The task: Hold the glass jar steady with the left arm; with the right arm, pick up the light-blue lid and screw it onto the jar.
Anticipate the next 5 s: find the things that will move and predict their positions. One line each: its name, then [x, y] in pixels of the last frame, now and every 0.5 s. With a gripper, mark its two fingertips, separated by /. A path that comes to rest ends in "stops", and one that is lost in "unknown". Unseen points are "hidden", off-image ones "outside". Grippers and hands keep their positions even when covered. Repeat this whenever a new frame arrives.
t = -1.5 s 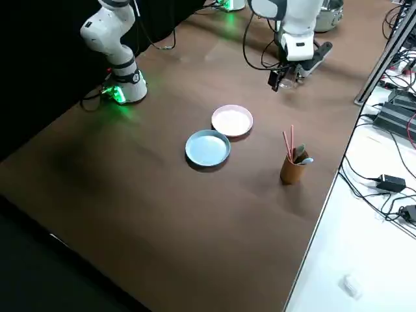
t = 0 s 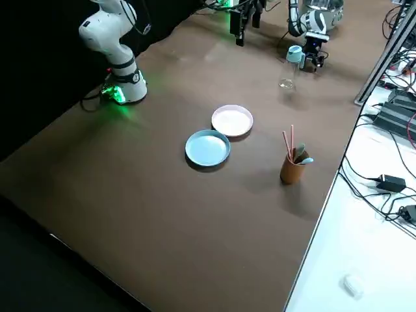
left gripper: [240, 45]/[256, 27] [237, 47]/[254, 29] [235, 48]/[252, 30] [232, 50]/[250, 32] [230, 53]/[248, 34] [228, 55]/[247, 36] stops
right gripper: [318, 68]/[301, 60] [325, 58]/[323, 43] [333, 49]/[346, 25] [337, 41]/[357, 15] [338, 33]/[359, 8] [335, 25]/[357, 3] [328, 20]/[348, 0] [323, 15]/[340, 0] [323, 6]/[340, 0] outside outside

